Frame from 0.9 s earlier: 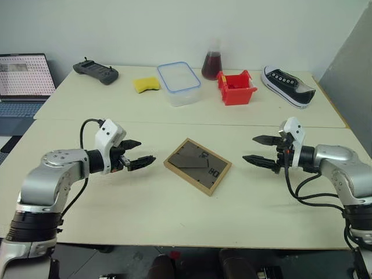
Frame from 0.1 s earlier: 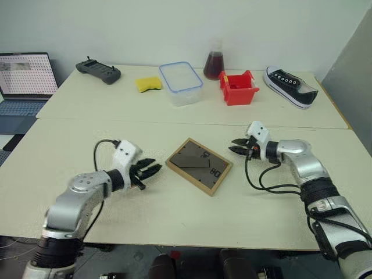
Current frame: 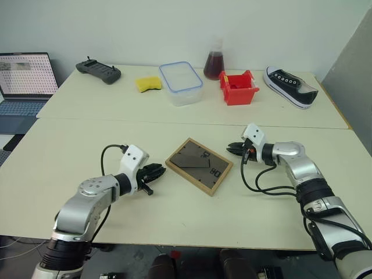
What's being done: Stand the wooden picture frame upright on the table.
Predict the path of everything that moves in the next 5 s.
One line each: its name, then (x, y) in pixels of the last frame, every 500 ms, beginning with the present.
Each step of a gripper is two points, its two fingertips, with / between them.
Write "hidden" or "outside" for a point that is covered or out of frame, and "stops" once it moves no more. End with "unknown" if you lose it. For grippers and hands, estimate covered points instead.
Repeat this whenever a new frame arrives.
wooden picture frame: (199, 166) (200, 167) (206, 171) (204, 171) (198, 173) (196, 176) (192, 166) (194, 147) (195, 142) (196, 142) (202, 148)
left gripper: (162, 165)/(166, 169) (181, 163)/(181, 166) (182, 175)/(184, 177) (179, 175)/(179, 177) (192, 179)/(189, 181) (199, 187)/(196, 189) (190, 180)/(187, 182) (189, 166)/(185, 168) (189, 161)/(186, 163) (189, 160)/(186, 162) (194, 165)/(190, 167)
right gripper: (228, 145)/(226, 149) (221, 176)/(220, 177) (237, 166)/(237, 168) (229, 167)/(228, 169) (220, 168)/(219, 170) (218, 166)/(217, 167) (224, 145)/(221, 149) (209, 125)/(202, 139) (216, 122)/(206, 143) (240, 121)/(232, 148) (238, 124)/(232, 143)

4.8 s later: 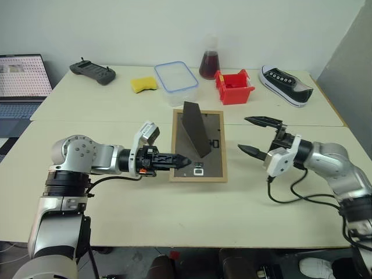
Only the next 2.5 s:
wooden picture frame: (199, 145) (206, 153) (210, 154) (210, 145) (210, 136) (209, 133)
left gripper: (191, 162)/(188, 164) (198, 170)/(194, 172) (196, 170)/(195, 173) (180, 158)/(188, 164) (165, 145)/(181, 155) (156, 137)/(174, 148)
right gripper: (244, 119)/(238, 145) (228, 131)/(224, 139) (218, 140)/(214, 138) (217, 144)/(209, 146) (216, 148)/(203, 155) (218, 150)/(204, 162)

